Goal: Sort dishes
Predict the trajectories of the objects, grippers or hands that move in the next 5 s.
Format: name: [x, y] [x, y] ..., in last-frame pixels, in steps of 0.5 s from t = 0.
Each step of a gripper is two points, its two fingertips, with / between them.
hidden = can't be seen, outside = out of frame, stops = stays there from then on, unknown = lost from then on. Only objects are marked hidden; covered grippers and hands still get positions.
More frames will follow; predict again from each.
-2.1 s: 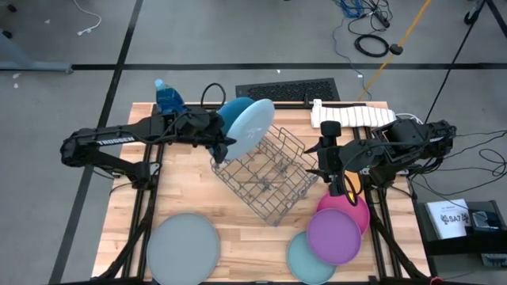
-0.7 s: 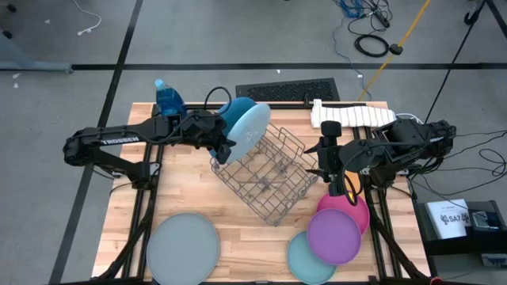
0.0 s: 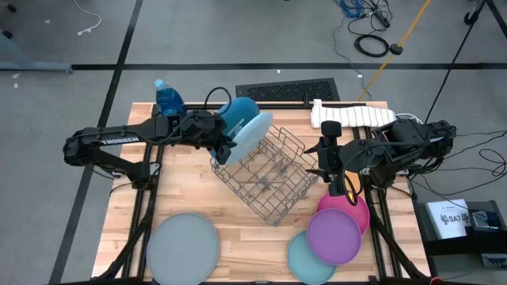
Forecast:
robot's left gripper: [234, 141]/[236, 144] [236, 138]/[238, 141] [234, 136]/[238, 143] [228, 125]/[232, 132] [245, 152]/[245, 153] [236, 138]/[236, 138] [231, 129]/[231, 129] [250, 151]/[250, 152] [234, 134]/[234, 134] [230, 142]/[230, 142] [207, 217]/[207, 217]

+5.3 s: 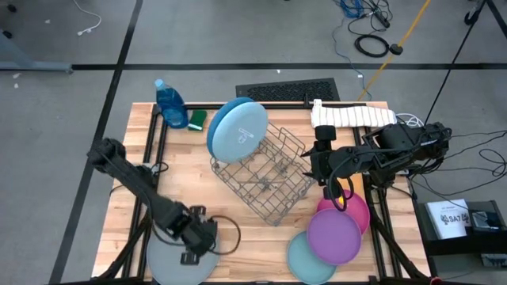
gray plate: [183, 249] [183, 249] [183, 249] [182, 237] [186, 224] [194, 215] [202, 217] [209, 222] [211, 222] [208, 216] [207, 210]
robot's left gripper: [203, 240]/[202, 242] [205, 266]/[206, 279] [206, 264]/[210, 275] [204, 247]/[209, 256] [208, 238]/[211, 244] [211, 241]/[211, 241] [222, 231]/[222, 231] [225, 219]/[225, 219] [224, 226]/[224, 226] [218, 256]/[219, 264] [217, 246]/[220, 256]
robot's right gripper: [302, 173]/[301, 157] [302, 173]/[300, 157] [300, 173]/[298, 157] [300, 173]/[298, 157] [290, 172]/[290, 156] [292, 109]/[300, 90] [320, 99]/[329, 79] [322, 77]/[335, 61] [318, 65]/[336, 52] [315, 69]/[333, 57] [312, 72]/[330, 59]

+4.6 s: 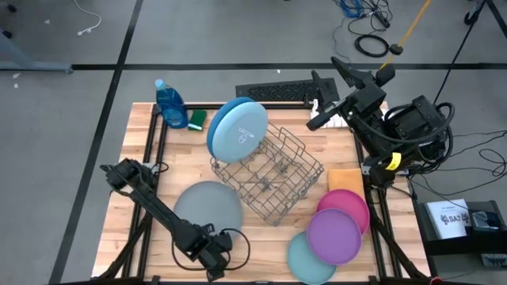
gray plate: [208, 215] [207, 208] [206, 207] [208, 206] [209, 212] [223, 193] [241, 168] [263, 148] [269, 140] [259, 134] [255, 136]
robot's left gripper: [218, 250]/[220, 260] [217, 239]/[220, 248] [214, 237]/[217, 245] [212, 236]/[212, 237] [206, 242]/[206, 242] [207, 219]/[207, 219] [227, 208]/[227, 208] [251, 179]/[251, 179] [253, 155]/[253, 155] [245, 143]/[245, 143] [244, 143]/[244, 143]
robot's right gripper: [314, 70]/[332, 58] [312, 72]/[330, 60] [311, 74]/[328, 61] [306, 79]/[323, 66] [304, 81]/[321, 67] [304, 81]/[321, 67] [304, 81]/[321, 67] [322, 72]/[340, 59] [330, 78]/[347, 64] [326, 83]/[342, 68] [322, 86]/[339, 71]

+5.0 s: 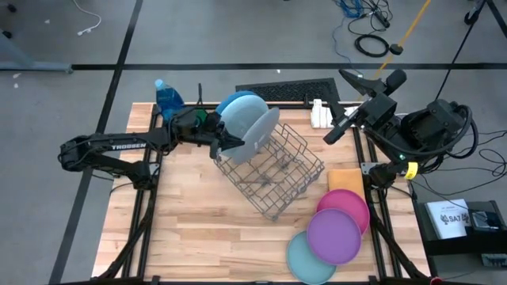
light blue plate: [243, 126] [243, 125] [243, 125] [242, 125] [242, 125] [242, 125] [242, 125] [242, 125] [241, 125] [217, 133] [206, 145]
dark blue plate: [237, 121] [237, 120] [237, 120] [237, 120] [237, 120] [237, 120] [237, 120] [237, 120] [236, 120] [211, 131] [199, 145]
gray plate: [255, 136] [253, 139] [257, 140] [259, 141] [259, 141] [252, 132] [247, 130] [246, 130] [246, 130] [224, 137] [213, 149]
wire dish rack: [268, 165] [267, 164] [267, 164] [267, 164] [267, 164] [267, 164] [267, 164] [267, 164] [267, 164] [253, 159] [244, 163]
robot's left gripper: [244, 143]/[244, 143] [244, 140]/[244, 141] [245, 134]/[245, 137] [249, 155]/[249, 157] [255, 157]/[255, 157] [244, 132]/[244, 132] [232, 128]/[233, 129] [233, 179]/[231, 184] [233, 172]/[230, 182] [235, 187]/[235, 190] [240, 197]/[240, 199]
robot's right gripper: [322, 86]/[339, 71] [321, 88]/[337, 73] [320, 89]/[336, 74] [319, 91]/[334, 76] [318, 91]/[334, 76] [318, 91]/[334, 76] [316, 94]/[332, 79] [314, 98]/[329, 82] [311, 102]/[325, 87] stops

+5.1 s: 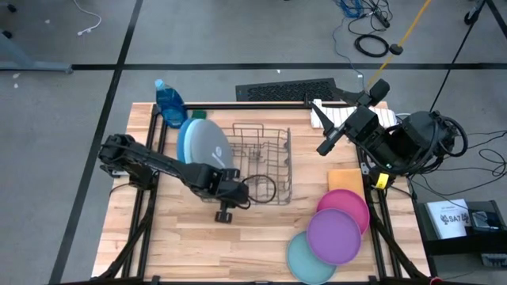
purple plate: [334, 236] [334, 236] [334, 236] [334, 236] [334, 236] [332, 235] [329, 232] [326, 230] [322, 230] stops
robot's left gripper: [238, 199]/[238, 202] [226, 206]/[226, 207] [232, 200]/[231, 208] [249, 203]/[248, 214] [257, 212]/[256, 223] [256, 215]/[254, 226] [253, 218]/[251, 229] stops
robot's right gripper: [312, 102]/[326, 87] [312, 102]/[326, 87] [304, 131]/[315, 112] [324, 196]/[323, 180] [330, 251]/[330, 236] [322, 271]/[324, 256] [321, 260]/[324, 250] [320, 256]/[320, 255] [318, 259]/[318, 259] [317, 258]/[317, 256] [316, 262]/[318, 252]

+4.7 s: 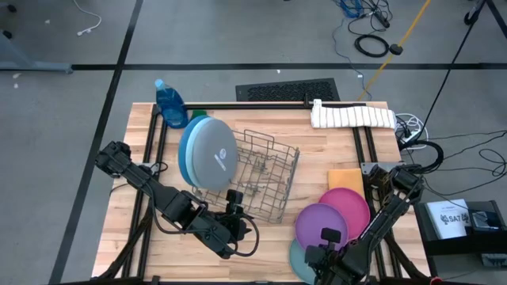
purple plate: [321, 230] [321, 230] [325, 222] [318, 228] [300, 222] [281, 213] [265, 207] [259, 205] [256, 199] [245, 183] [247, 158]
robot's left gripper: [253, 219]/[251, 229] [254, 219]/[251, 230] [254, 220]/[251, 231] [254, 220]/[251, 231] [253, 225]/[250, 236] [236, 199]/[235, 211] [231, 192]/[224, 206] [244, 194]/[240, 203] [239, 197]/[238, 199] [232, 189]/[232, 191] [240, 163]/[240, 165]
robot's right gripper: [316, 258]/[317, 256] [315, 261]/[318, 248] [319, 247]/[319, 245] [315, 257]/[315, 257] [308, 262]/[308, 262] [299, 250]/[299, 250] [285, 234]/[285, 234] [280, 229]/[280, 229] [279, 225]/[276, 216] [297, 223]/[294, 207] [309, 224]/[308, 208]

